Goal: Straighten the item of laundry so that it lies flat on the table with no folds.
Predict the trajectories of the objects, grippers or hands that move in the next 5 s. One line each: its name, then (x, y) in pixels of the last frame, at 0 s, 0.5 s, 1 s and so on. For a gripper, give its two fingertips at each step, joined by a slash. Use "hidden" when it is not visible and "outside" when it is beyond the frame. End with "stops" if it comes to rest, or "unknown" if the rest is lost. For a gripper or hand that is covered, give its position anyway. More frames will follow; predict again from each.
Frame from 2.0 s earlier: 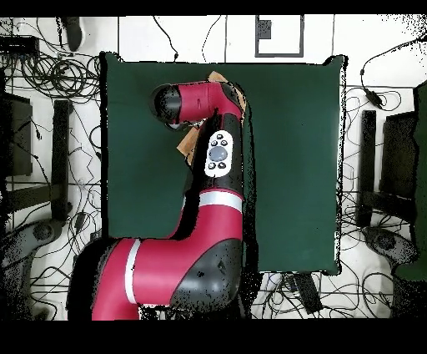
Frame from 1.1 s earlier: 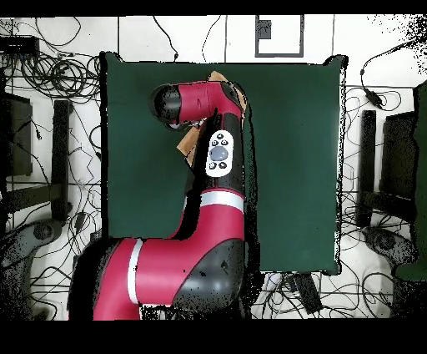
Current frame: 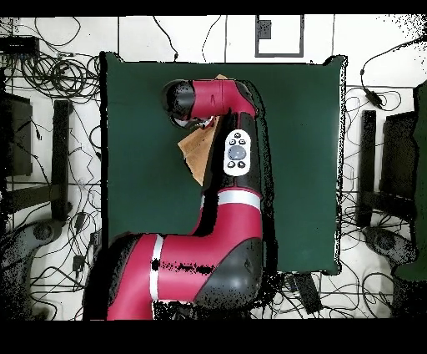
gripper: (204, 114)/(213, 122) (204, 114)/(213, 122) (204, 114)/(213, 122) (203, 117)/(212, 126) (201, 122)/(209, 131) (200, 123)/(208, 132) (194, 127)/(203, 136) (186, 132)/(195, 141) (177, 131)/(186, 139) (169, 135)/(179, 143) (168, 137)/(177, 144)

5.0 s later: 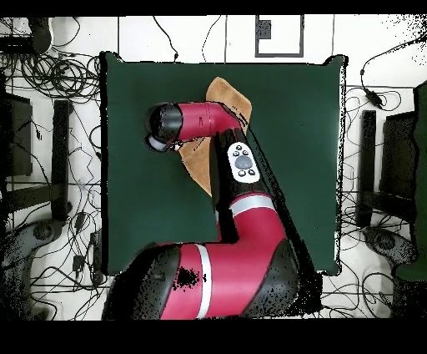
gripper: (167, 136)/(177, 144) (164, 143)/(174, 150) (164, 142)/(174, 149) (164, 142)/(174, 149) (165, 143)/(175, 149) (167, 147)/(177, 153) (166, 142)/(177, 149) (167, 143)/(178, 150) (167, 148)/(178, 154) stops

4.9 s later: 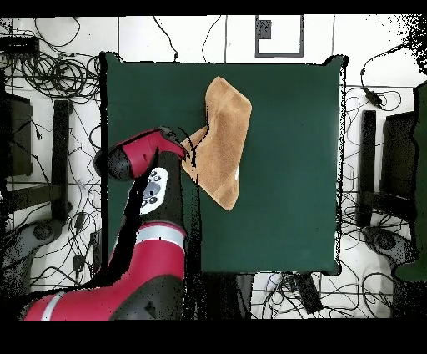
gripper: (167, 147)/(177, 153) (167, 147)/(177, 152) (168, 145)/(177, 152) (168, 144)/(178, 151) (175, 145)/(183, 153) (191, 146)/(199, 155) (186, 143)/(195, 152) (178, 142)/(188, 151) (179, 145)/(189, 154) (182, 152)/(192, 160) (181, 155)/(190, 162)

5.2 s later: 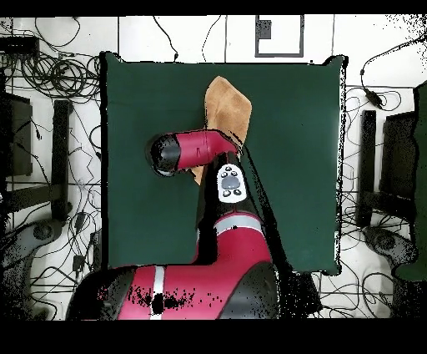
gripper: (181, 155)/(191, 162) (181, 155)/(191, 161) (181, 154)/(191, 161) (182, 153)/(192, 159) (182, 153)/(192, 159) (184, 153)/(186, 154) stops

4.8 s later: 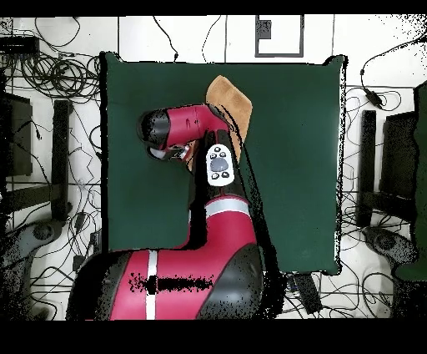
brown towel: (222, 142) (220, 142) (218, 140) (213, 138) (203, 134) (192, 128) (185, 123) (180, 119) (172, 109) (167, 105) (166, 105)
gripper: (183, 153)/(185, 154) (182, 152)/(183, 153) (178, 151)/(178, 151) (166, 139)/(167, 140) (151, 118)/(151, 118) (143, 108)/(143, 108) (136, 98)/(136, 98) (128, 91)/(128, 91) (110, 72)/(111, 72) (107, 63)/(107, 63) (112, 61)/(112, 61)

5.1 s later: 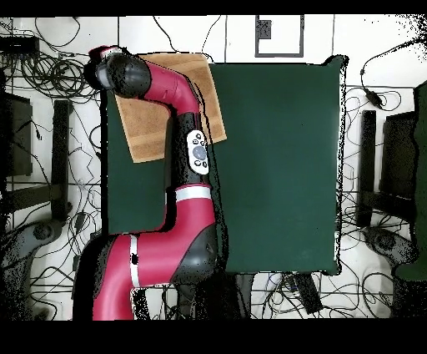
gripper: (112, 61)/(112, 61) (102, 53)/(109, 67) (102, 50)/(109, 64) (103, 53)/(110, 67) (107, 63)/(107, 63) (109, 63)/(109, 63) (148, 77)/(148, 77) (205, 112)/(205, 112) (219, 134)/(219, 134) (220, 131)/(220, 131) (220, 131)/(221, 131)

